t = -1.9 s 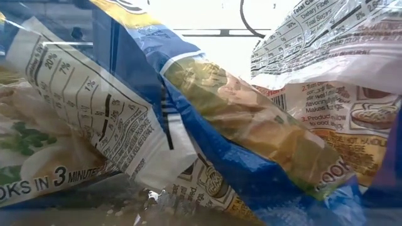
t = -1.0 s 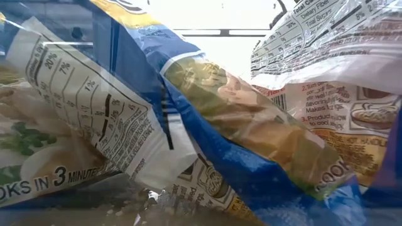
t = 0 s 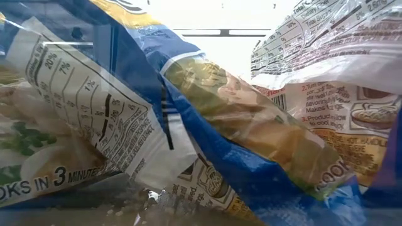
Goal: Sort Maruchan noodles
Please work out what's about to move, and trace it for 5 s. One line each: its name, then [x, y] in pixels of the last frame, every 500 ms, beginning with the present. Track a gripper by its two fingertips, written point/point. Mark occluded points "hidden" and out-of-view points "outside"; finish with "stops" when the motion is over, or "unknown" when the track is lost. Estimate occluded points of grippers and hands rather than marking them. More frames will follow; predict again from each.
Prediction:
right gripper: outside outside outside outside outside outside outside outside outside [236, 94]/[261, 94] [232, 116]/[254, 116]

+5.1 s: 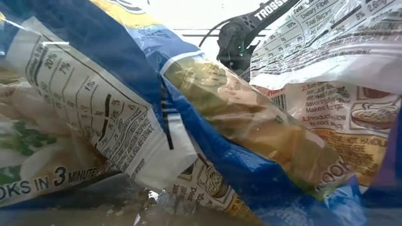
right gripper: [232, 119]/[254, 119] [238, 122]/[252, 122] [241, 122]/[251, 122] [255, 70]/[265, 70] outside outside outside outside outside outside outside

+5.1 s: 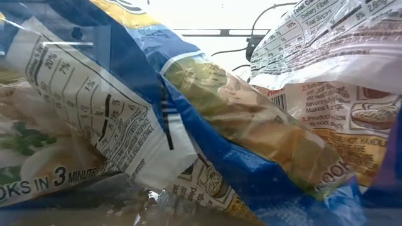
right gripper: outside outside outside outside outside outside [198, 63]/[219, 63] [180, 105]/[205, 105] [173, 135]/[193, 135] [175, 135]/[187, 135] [191, 64]/[199, 66]

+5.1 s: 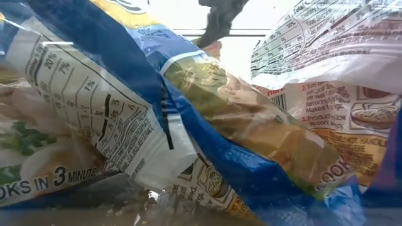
clear plastic bin of blue noodle packets: [163, 110] [163, 110] [163, 110] [163, 110] [163, 110] [163, 110] [163, 110] [163, 110] [163, 110] [204, 110] [242, 110]
right gripper: [195, 46]/[202, 49] outside outside outside outside outside outside outside outside outside [313, 42]/[332, 42]

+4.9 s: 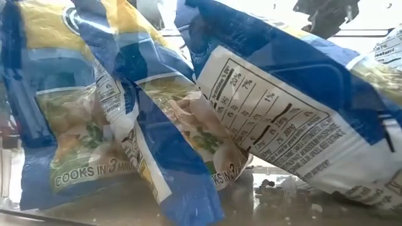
clear plastic bin of blue noodle packets: [242, 110] [242, 110] [234, 110] [185, 106] [173, 105] stops
left gripper: [144, 41]/[160, 35] [129, 35]/[148, 28] [137, 35]/[154, 28] [93, 52]/[114, 46] outside [70, 41]/[88, 38] [63, 22]/[85, 19] [63, 25]/[85, 19] [83, 23]/[110, 19] [92, 25]/[122, 23] [87, 29]/[117, 30]
right gripper: [308, 41]/[323, 43] [336, 47]/[367, 41] [347, 52]/[365, 54] outside [197, 74]/[206, 75] [179, 85]/[192, 85] [176, 94]/[188, 94] [173, 72]/[187, 72] [198, 76]/[209, 75] [209, 90]/[220, 89] [202, 104]/[215, 104]

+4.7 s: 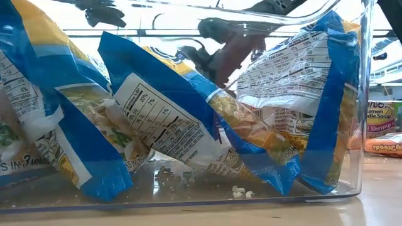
left gripper: [92, 26]/[123, 26] [83, 31]/[112, 32] [74, 35]/[102, 38] [71, 36]/[98, 41] [79, 27]/[101, 26] [87, 17]/[104, 11] outside outside outside outside outside
right gripper: [210, 97]/[221, 97] [196, 109]/[210, 109] [182, 121]/[199, 121] [178, 126]/[192, 126] [188, 93]/[197, 94] [233, 55]/[241, 56] [286, 47]/[295, 47] outside outside outside outside

